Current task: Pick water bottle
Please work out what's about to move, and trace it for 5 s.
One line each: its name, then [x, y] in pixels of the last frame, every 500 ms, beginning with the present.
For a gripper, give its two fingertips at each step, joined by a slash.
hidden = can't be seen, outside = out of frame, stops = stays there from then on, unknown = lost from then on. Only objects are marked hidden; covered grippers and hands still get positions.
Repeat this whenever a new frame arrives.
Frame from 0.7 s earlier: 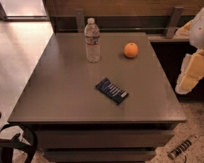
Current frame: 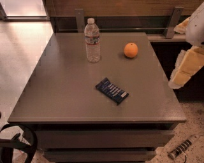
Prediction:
clear plastic water bottle: [93, 42] [93, 42] [93, 42] [93, 42] [93, 42] [93, 42] [93, 42] [93, 42] [93, 42] [93, 39] [91, 36]
robot gripper: [172, 86]/[175, 30] [152, 72]/[164, 23] [132, 57]/[152, 16] [116, 48]/[142, 13] [107, 48]/[132, 16] [103, 47]/[129, 20] [99, 47]/[125, 23] [93, 46]/[120, 26] [89, 43]/[113, 26] [88, 39]/[104, 27] [94, 33]/[96, 31]

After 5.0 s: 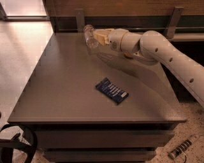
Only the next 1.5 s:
clear plastic water bottle: [91, 36] [94, 38] [95, 40] [94, 40]

